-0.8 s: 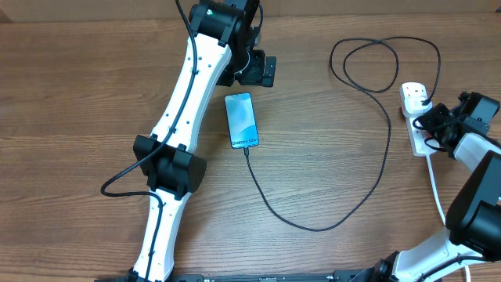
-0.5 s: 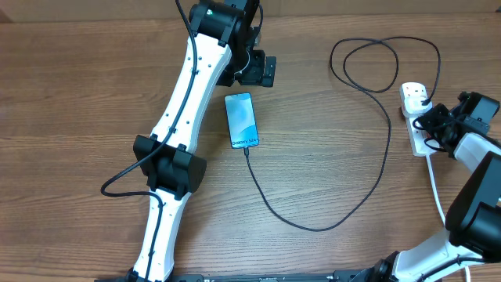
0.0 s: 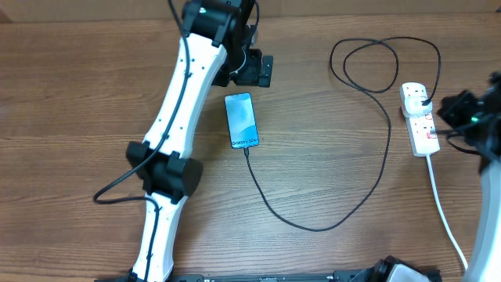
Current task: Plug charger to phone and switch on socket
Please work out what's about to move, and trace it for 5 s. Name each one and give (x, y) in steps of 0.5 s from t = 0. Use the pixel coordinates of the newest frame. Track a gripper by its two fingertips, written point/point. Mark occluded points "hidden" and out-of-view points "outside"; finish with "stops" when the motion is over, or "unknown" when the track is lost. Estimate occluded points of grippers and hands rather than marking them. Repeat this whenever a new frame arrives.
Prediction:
robot's left gripper: (228, 83)/(266, 84) (196, 67)/(245, 76) (163, 158)/(212, 166) (146, 201)/(193, 208) (143, 208)/(189, 212) (127, 190)/(174, 188) (105, 151)/(147, 146) (125, 164)/(162, 157) (127, 170)/(164, 162) stops
robot's right gripper: (445, 101)/(445, 101) (393, 131)/(403, 130) (356, 165)/(396, 154) (350, 177)/(388, 157) (349, 178)/(388, 157) (349, 178)/(388, 157) (349, 178)/(388, 157) (349, 178)/(388, 157) (349, 178)/(388, 157) (349, 178)/(388, 157) (357, 172)/(400, 154)

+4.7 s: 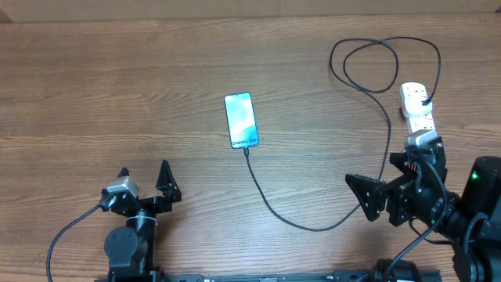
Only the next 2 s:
robot's right gripper: (350, 178)/(389, 157) (353, 167)/(397, 147) (345, 164)/(380, 157) (342, 164)/(374, 157) (342, 164)/(379, 156)

